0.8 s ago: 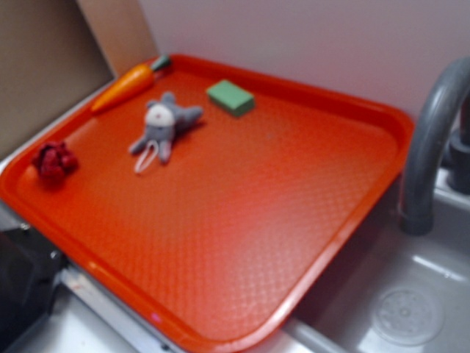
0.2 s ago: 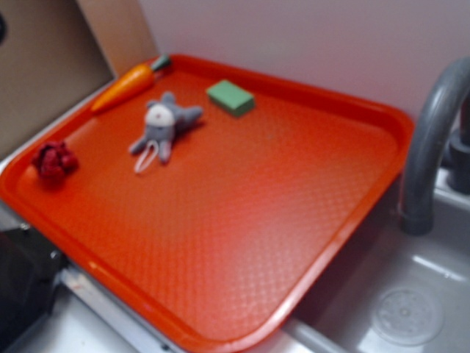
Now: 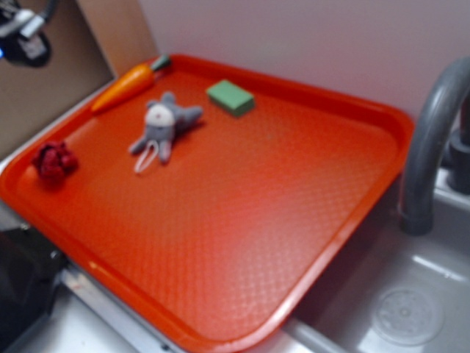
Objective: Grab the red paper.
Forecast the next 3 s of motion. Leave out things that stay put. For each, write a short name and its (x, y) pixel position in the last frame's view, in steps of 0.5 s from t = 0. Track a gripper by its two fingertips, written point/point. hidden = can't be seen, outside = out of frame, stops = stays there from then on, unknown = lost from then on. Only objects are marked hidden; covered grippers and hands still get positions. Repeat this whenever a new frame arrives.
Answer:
crumpled red paper: (54, 160) (54, 160) (54, 160) (54, 160) (58, 136) (61, 105) (64, 87)
robot gripper: (0, 63)/(31, 65) (18, 100)/(56, 107) (31, 131)/(72, 143) (34, 154)/(76, 170) (39, 134)/(78, 149) (45, 103)/(80, 116) (48, 84)/(81, 96)

